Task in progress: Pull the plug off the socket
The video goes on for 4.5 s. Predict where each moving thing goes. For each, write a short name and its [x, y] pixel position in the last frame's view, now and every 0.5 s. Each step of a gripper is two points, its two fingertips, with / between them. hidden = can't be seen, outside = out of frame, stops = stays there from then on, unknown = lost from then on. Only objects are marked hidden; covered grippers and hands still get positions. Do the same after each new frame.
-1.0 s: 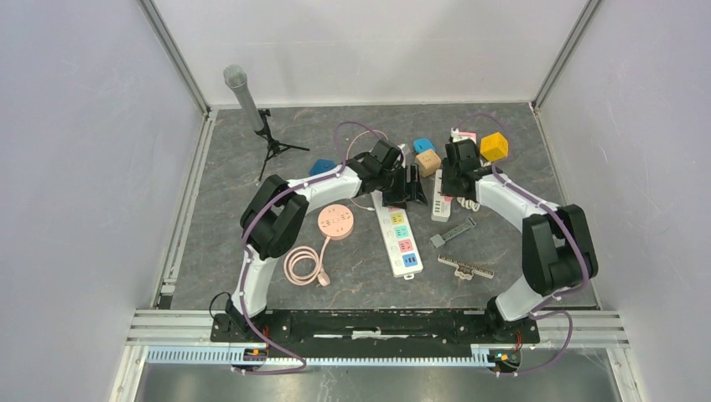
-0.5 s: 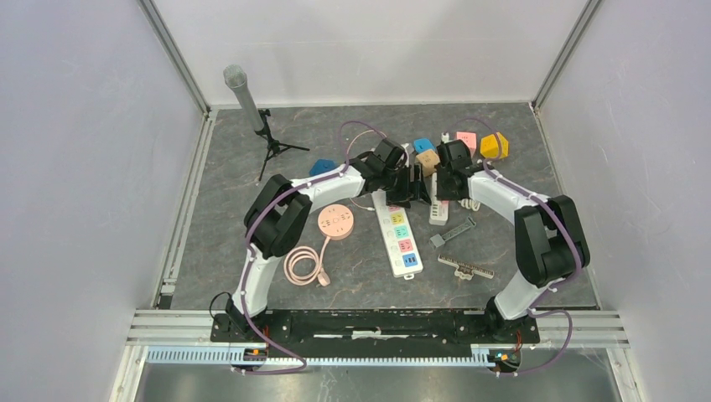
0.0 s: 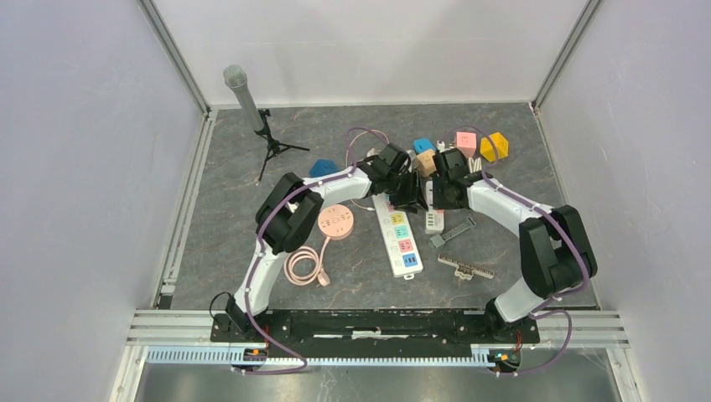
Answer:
pink plug adapter: [439, 203] [439, 205] [439, 205] [440, 203] [477, 190] [504, 215] [496, 222] stops
robot's left gripper: [418, 211]/[428, 209] [422, 214]/[432, 212] [426, 215]/[434, 213] [426, 215]/[431, 214] [423, 213]/[436, 211] [409, 177]/[435, 180] [347, 199]/[377, 205] [315, 200]/[347, 205] [270, 173]/[306, 172] [190, 174]/[226, 163]
robot's right gripper: [437, 205]/[442, 205] [437, 202]/[442, 202] [437, 202]/[441, 202] [437, 199]/[441, 199] [458, 184]/[463, 185] [500, 211]/[504, 213] [493, 211]/[504, 220] [506, 211]/[526, 225] [543, 152]/[578, 170] [589, 134]/[636, 158]

